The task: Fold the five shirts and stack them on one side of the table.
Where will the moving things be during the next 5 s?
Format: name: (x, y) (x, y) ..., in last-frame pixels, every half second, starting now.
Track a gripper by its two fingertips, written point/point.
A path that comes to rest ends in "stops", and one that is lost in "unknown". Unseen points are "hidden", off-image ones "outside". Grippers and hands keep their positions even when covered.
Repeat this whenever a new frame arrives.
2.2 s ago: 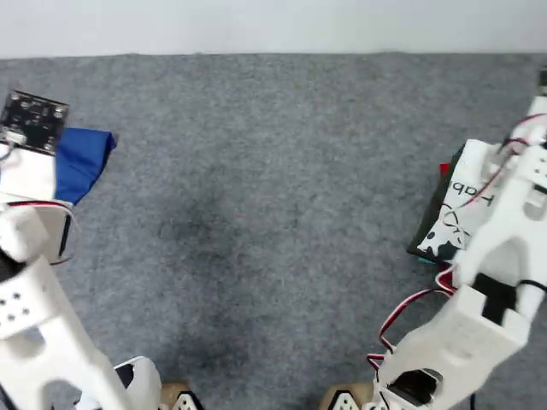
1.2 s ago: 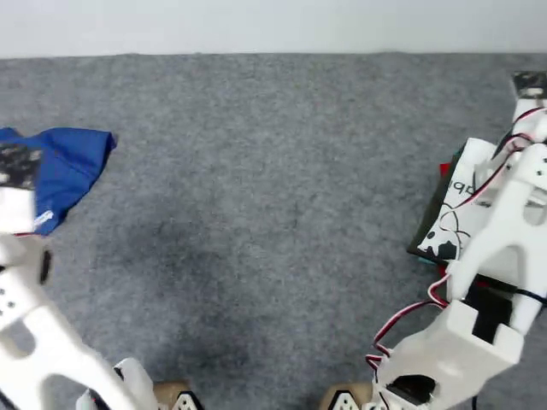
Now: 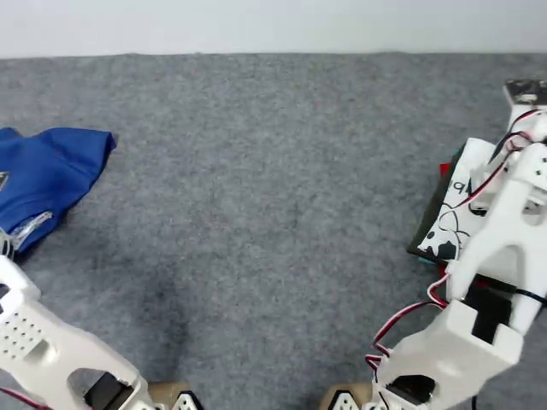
blue printed T-shirt: (36, 182) (34, 183) (42, 202) (47, 214) (47, 214) (47, 214) (47, 214) (57, 211) (104, 202) (188, 194) (211, 190)
left gripper: (0, 255)/(2, 253) (12, 237)/(21, 237) (158, 210)/(173, 216) (246, 180)/(265, 192) (164, 173)/(188, 183) (96, 212)/(128, 215) (111, 231)/(146, 234) (150, 221)/(157, 223) (204, 182)/(212, 185) (298, 174)/(307, 179) (310, 159)/(330, 171)

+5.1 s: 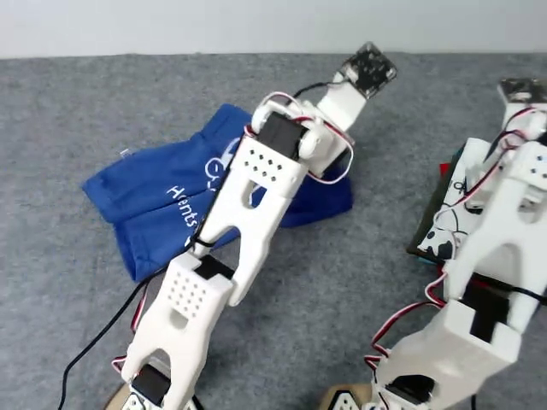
left gripper: (313, 155)/(335, 169) (261, 137)/(286, 147) (209, 118)/(238, 126) (132, 137)/(164, 138) (74, 150)/(108, 147) (68, 166)/(100, 165) (63, 166)/(95, 167) stops
right gripper: (484, 211)/(506, 205) (427, 209)/(451, 201) (371, 208)/(397, 196) (356, 202)/(370, 196) (337, 171)/(344, 167) (328, 161)/(335, 156) (328, 166)/(337, 160) (317, 155)/(326, 149) (303, 140)/(311, 135) (306, 133)/(328, 118) (313, 166)/(337, 150)

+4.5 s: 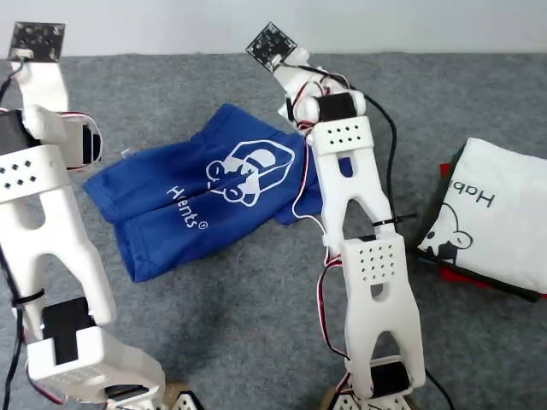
blue printed T-shirt: (217, 186) (217, 186) (217, 186) (217, 186) (217, 186) (217, 186) (217, 186) (221, 187) (238, 191) (251, 194) (250, 193)
left gripper: (62, 166)/(94, 167) (62, 166)/(94, 167) (71, 178)/(103, 179) (71, 178)/(103, 179) (71, 178)/(103, 179) (71, 178)/(103, 179) (71, 178)/(103, 180) (80, 188)/(111, 192) (116, 229)/(145, 241) (131, 245)/(157, 261) (131, 234)/(149, 244)
right gripper: (306, 133)/(328, 118) (313, 166)/(337, 150) (325, 194)/(349, 180) (332, 205)/(354, 193) (331, 206)/(350, 196) (328, 204)/(339, 199) (332, 196)/(340, 192) (342, 196)/(349, 192) (379, 212)/(387, 207) (396, 222)/(404, 217) (396, 221)/(405, 216)

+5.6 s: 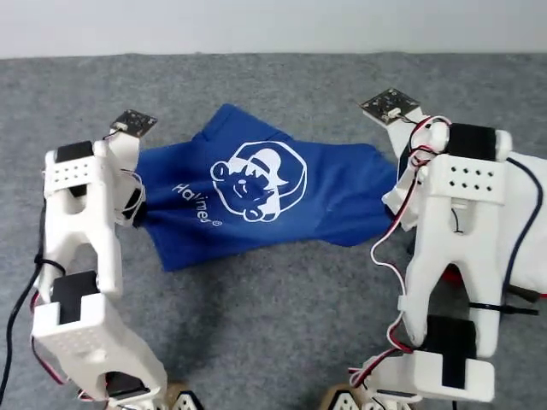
blue printed T-shirt: (248, 191) (248, 191) (248, 191) (248, 192) (248, 192) (248, 192) (248, 192) (256, 184) (265, 177) (268, 188) (271, 204)
left gripper: (131, 220)/(139, 225) (148, 232)/(168, 242) (165, 257)/(175, 262) (145, 249)/(156, 255) (153, 242)/(173, 253) (168, 255)/(183, 262) (183, 267)/(192, 272) (154, 219)/(163, 223) (125, 170)/(134, 174) (120, 158)/(129, 161) (121, 154)/(130, 158)
right gripper: (397, 220)/(405, 214) (397, 220)/(405, 214) (397, 220)/(405, 214) (397, 220)/(405, 214) (397, 220)/(405, 214) (397, 220)/(405, 214) (397, 220)/(405, 214) (413, 187)/(422, 182) (428, 154)/(439, 149) (436, 135)/(447, 130) (440, 119)/(453, 114)

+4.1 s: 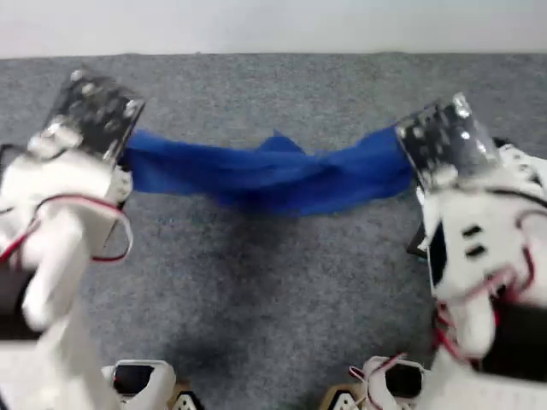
blue printed T-shirt: (267, 175) (269, 191) (271, 208) (273, 224) (265, 206) (258, 179) (256, 177) (257, 199) (258, 214) (257, 224) (255, 226)
left gripper: (120, 161)/(128, 164) (120, 157)/(129, 161) (121, 153)/(130, 157) (121, 149)/(131, 154) (123, 113)/(133, 117) (118, 67)/(128, 71) (125, 75)/(134, 78) (136, 117)/(144, 121) (130, 159)/(138, 163) (118, 205)/(126, 209) (97, 199)/(113, 206)
right gripper: (432, 147)/(443, 143) (436, 132)/(448, 127) (441, 116)/(454, 111) (446, 101)/(460, 96) (407, 76)/(419, 72) (382, 49)/(394, 45) (375, 62)/(385, 58) (372, 136)/(381, 131) (365, 206)/(374, 200) (352, 258)/(362, 251) (347, 262)/(362, 251)

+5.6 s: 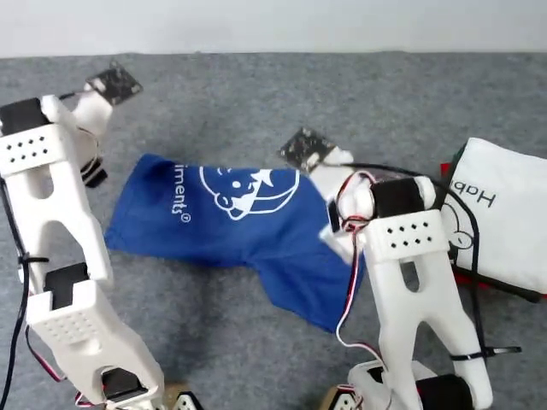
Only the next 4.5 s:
blue printed T-shirt: (254, 226) (254, 226) (257, 226) (262, 226) (268, 226) stops
left gripper: (70, 175)/(97, 187) (106, 161)/(134, 169) (139, 173)/(159, 178) (136, 171)/(152, 174) (133, 168)/(146, 171) (126, 165)/(138, 167) (104, 156)/(127, 159) (109, 175)/(134, 180) (122, 202)/(146, 208) (134, 229)/(158, 236)
right gripper: (342, 253)/(368, 236) (332, 214)/(356, 198) (344, 195)/(362, 184) (352, 195)/(367, 186) (361, 195)/(372, 189) (367, 193)/(377, 187) (362, 182)/(383, 171) (355, 213)/(378, 201) (347, 255)/(369, 243) (338, 297)/(361, 285)

